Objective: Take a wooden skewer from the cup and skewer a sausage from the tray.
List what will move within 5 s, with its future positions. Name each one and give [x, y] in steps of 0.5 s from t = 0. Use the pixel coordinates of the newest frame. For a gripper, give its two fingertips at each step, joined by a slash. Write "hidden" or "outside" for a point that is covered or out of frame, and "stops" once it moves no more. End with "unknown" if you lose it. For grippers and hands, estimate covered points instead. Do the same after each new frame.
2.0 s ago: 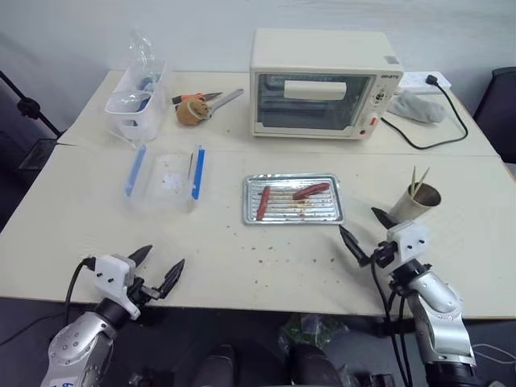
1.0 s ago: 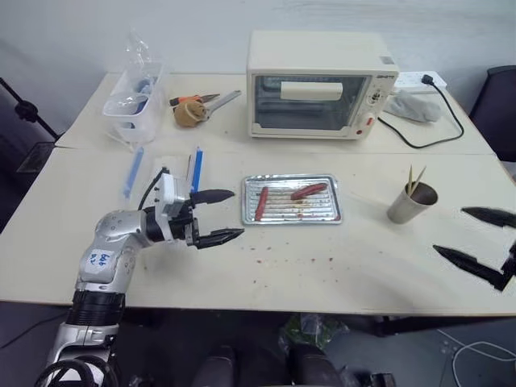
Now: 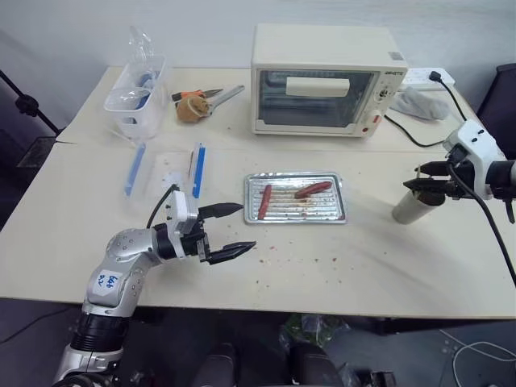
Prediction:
wooden skewer: [414, 191] [391, 184] [349, 167] [312, 153] [299, 164] [298, 164] [220, 203] [190, 220] [191, 220] [193, 220] [198, 218]
red sausage: [311, 191] [311, 191] [311, 191] [311, 191] [311, 191] [311, 191] [311, 191] [311, 191] [309, 191] [307, 194] [305, 199]
left gripper: [244, 206]/[256, 243] [250, 195]/[266, 230] [262, 176]/[283, 208] [274, 155]/[300, 185] [286, 158]/[302, 174] [295, 163]/[299, 168] [221, 200]/[224, 204] [191, 217]/[194, 221] [193, 218]/[195, 221] [196, 217]/[198, 221] [200, 215]/[203, 219]
right gripper: [403, 184]/[414, 169] [390, 169]/[391, 166] [357, 150]/[359, 146] [328, 132]/[330, 129] [315, 145]/[316, 142] [313, 154]/[317, 151] [347, 238]/[363, 211] [325, 225]/[337, 190] [307, 214]/[318, 185] [295, 207]/[304, 186] [291, 208]/[296, 193]

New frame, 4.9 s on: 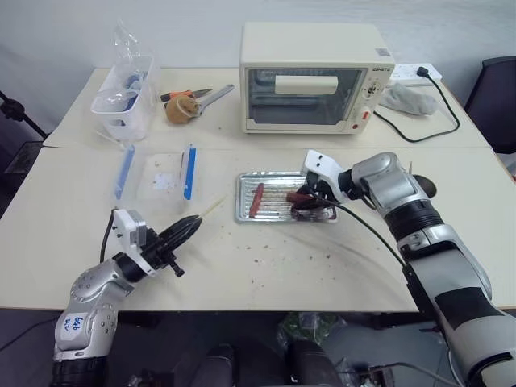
wooden skewer: [198, 219] [202, 218] [217, 230] [231, 236] [237, 238] [237, 242] [237, 244] [238, 245] stops
red sausage: [305, 199] [304, 202] [298, 212] [291, 223] [290, 224] [294, 230] [296, 233] stops
left gripper: [200, 215]/[202, 219] [204, 215]/[206, 219] [218, 227]/[220, 231] [234, 233]/[235, 239] [239, 234]/[240, 240] [239, 238]/[239, 244] [238, 241]/[239, 246] stops
right gripper: [291, 208]/[296, 193] [291, 206]/[294, 196] [288, 218]/[289, 210] [281, 231]/[281, 222] [281, 232]/[281, 222] [285, 238]/[285, 229] [286, 241]/[287, 232] stops

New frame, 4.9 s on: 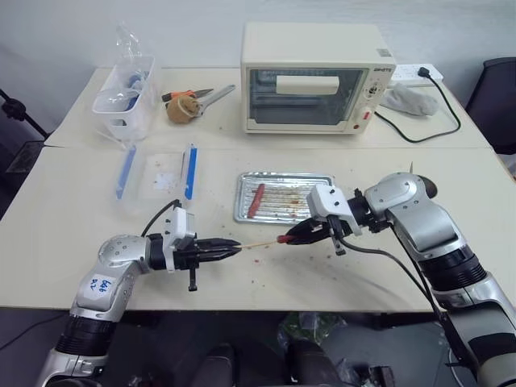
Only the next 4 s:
wooden skewer: [240, 247] [241, 247] [241, 246] [242, 244] [244, 244] [253, 241] [263, 238] [255, 236] [192, 193]
red sausage: [296, 236] [296, 237] [296, 237] [296, 237] [295, 238] [294, 236] [290, 235] [277, 234] [210, 177]
left gripper: [241, 244]/[242, 249] [243, 244]/[243, 249] [243, 242]/[244, 248] [243, 241]/[244, 247] [245, 241]/[245, 246] [255, 238]/[255, 243] [265, 235]/[265, 240] [256, 233]/[256, 238] [190, 191]/[193, 195]
right gripper: [286, 244]/[285, 235] [287, 245]/[286, 235] [287, 245]/[286, 235] [287, 245]/[286, 235] [286, 245]/[285, 236] [283, 243]/[284, 234] [280, 242]/[281, 233] [291, 255]/[285, 227] [322, 247]/[334, 208]

